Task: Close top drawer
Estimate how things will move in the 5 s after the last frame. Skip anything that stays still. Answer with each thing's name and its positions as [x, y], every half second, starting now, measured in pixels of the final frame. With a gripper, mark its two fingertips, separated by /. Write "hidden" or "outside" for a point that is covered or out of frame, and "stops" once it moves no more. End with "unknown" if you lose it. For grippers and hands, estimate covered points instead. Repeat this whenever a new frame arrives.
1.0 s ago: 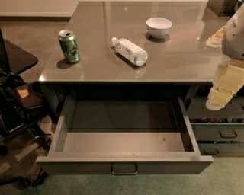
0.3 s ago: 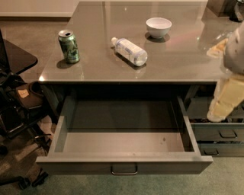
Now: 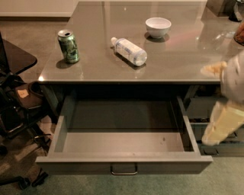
gray drawer with metal handle: [124, 133] [124, 133] [124, 133] [124, 133] [124, 133] [124, 133] [124, 133] [124, 128] [124, 121] [123, 115] [123, 109]
robot gripper with yellow fingers: [202, 71]/[207, 142] [190, 97]/[188, 173] [181, 126]/[173, 193] [180, 137]/[173, 193] [177, 147]/[170, 193] [173, 165]/[165, 193] [163, 166]/[155, 193] [157, 156]/[150, 193] [154, 146]/[149, 193] [144, 132]/[137, 179] [134, 119]/[125, 163]

